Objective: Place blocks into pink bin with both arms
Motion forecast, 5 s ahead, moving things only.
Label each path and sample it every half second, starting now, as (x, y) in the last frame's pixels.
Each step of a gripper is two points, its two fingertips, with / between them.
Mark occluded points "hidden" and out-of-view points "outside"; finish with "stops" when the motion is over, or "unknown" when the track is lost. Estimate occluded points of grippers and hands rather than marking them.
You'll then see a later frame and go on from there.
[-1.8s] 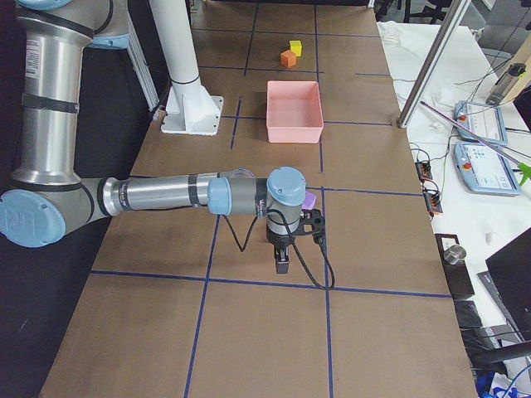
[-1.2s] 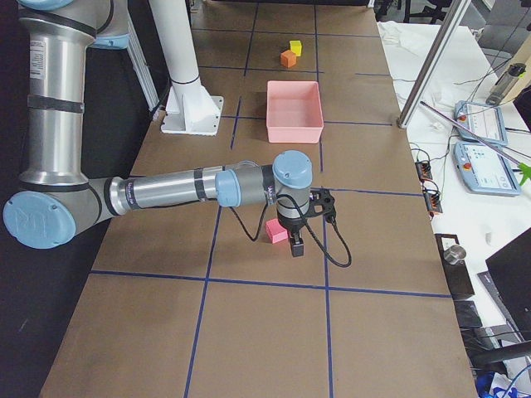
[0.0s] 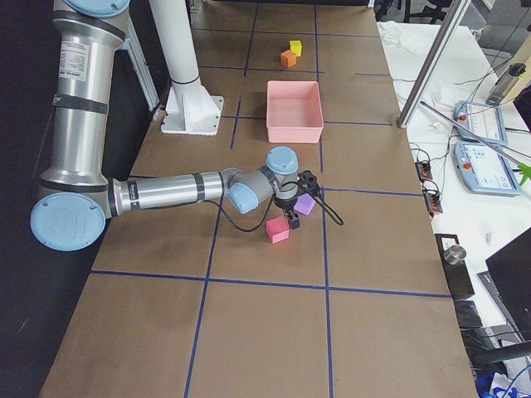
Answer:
pink-red block: (277, 230) (277, 230) (277, 230) (277, 230) (278, 219) (280, 184) (283, 148) (281, 126) (277, 110) (280, 117) (283, 125)
robot's right gripper: (282, 206)/(292, 226) (279, 209)/(289, 229) (274, 218)/(283, 238) (275, 220)/(284, 237) (279, 218)/(286, 231) (284, 183)/(289, 196) (286, 144)/(289, 156) (282, 111)/(282, 120) (280, 106)/(280, 114) (281, 105)/(281, 116) (288, 102)/(288, 115)

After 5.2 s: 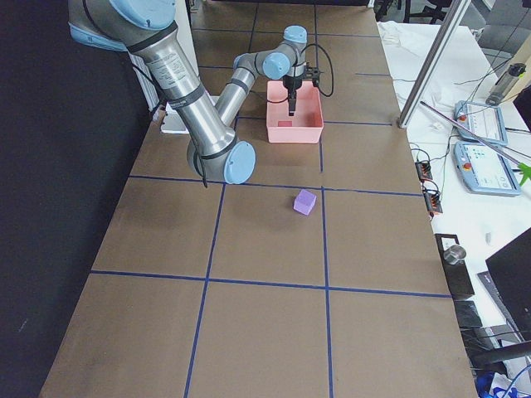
yellow block: hidden hidden (295, 48) (295, 48) (295, 48) (295, 48) (295, 48) (295, 48) (301, 41) (311, 29) (306, 46)
robot's left gripper: outside outside/(305, 1) (302, 10)/(301, 16) (297, 23)/(299, 29) (295, 34)/(297, 41) (295, 40)/(296, 47) (293, 44)/(294, 52) (293, 47)/(294, 54) (298, 42)/(299, 47) (308, 30)/(309, 34) (310, 40)/(311, 45)
robot's right gripper: (292, 102)/(293, 116) (303, 116)/(307, 131) (310, 146)/(320, 162) (307, 182)/(322, 201) (298, 204)/(315, 225) (295, 209)/(311, 230) stops

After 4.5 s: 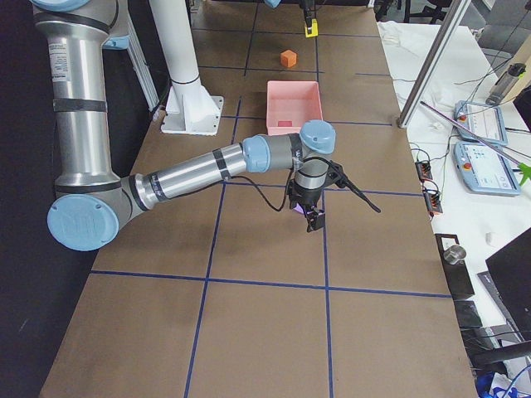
yellow block: (311, 28) (306, 47) (301, 66) (296, 84) (296, 93) (295, 102) (295, 108) (295, 108) (295, 108) hidden hidden
purple block: (304, 202) (304, 202) (304, 202) (304, 202) (304, 202) (304, 202) (304, 202) (304, 202) (304, 202) (303, 183) (302, 163)
robot's left gripper: (309, 30)/(310, 34) (309, 41)/(310, 46) (298, 64)/(300, 69) (294, 83)/(296, 89) (291, 88)/(294, 99) (291, 87)/(295, 98) (291, 87)/(294, 98) (291, 87)/(294, 98) (291, 87)/(294, 98) (291, 87)/(294, 98) (289, 82)/(291, 93)
robot's right gripper: (293, 209)/(310, 230) (293, 207)/(309, 228) (293, 207)/(309, 228) (295, 206)/(311, 227) (296, 199)/(314, 218) (297, 190)/(318, 202) (297, 194)/(317, 204) (295, 194)/(314, 204) (293, 198)/(312, 209) (297, 199)/(309, 207) (300, 178)/(310, 188)

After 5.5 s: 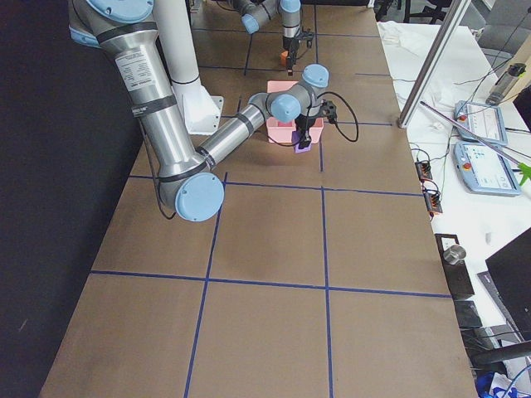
purple block: (301, 142) (298, 132) (295, 121) (298, 121) (304, 125) stops
robot's left gripper: (294, 65)/(291, 75) (301, 49)/(295, 59) (303, 43)/(296, 52) (299, 42)/(290, 50) (296, 42)/(286, 49) (295, 45)/(286, 52) (293, 49)/(284, 56) (292, 55)/(282, 62) (292, 60)/(284, 66) (293, 60)/(287, 64) (302, 53)/(297, 59)
robot's right gripper: (297, 137)/(300, 149) (291, 108)/(290, 119) (293, 100)/(291, 112) (292, 100)/(292, 114) (290, 104)/(291, 118) (290, 105)/(290, 120) stops

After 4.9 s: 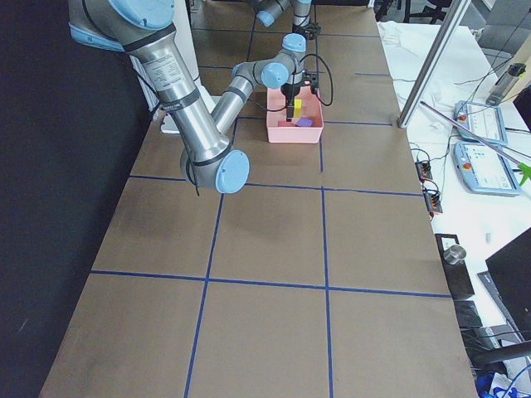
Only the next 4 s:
orange block: hidden (302, 56) hidden hidden (280, 119) hidden hidden hidden (280, 119)
robot's left gripper: (300, 54)/(294, 60) (302, 58)/(300, 65) (293, 80)/(293, 87) (288, 93)/(288, 103) (291, 80)/(289, 91) (308, 50)/(302, 59) (315, 15)/(308, 23) outside outside
robot's right gripper: (287, 106)/(288, 121) (286, 110)/(289, 125) (286, 116)/(291, 131) (286, 118)/(291, 133) (285, 127)/(291, 142) (287, 151)/(297, 168) (289, 191)/(302, 211) (276, 239)/(288, 265) (272, 247)/(281, 276)

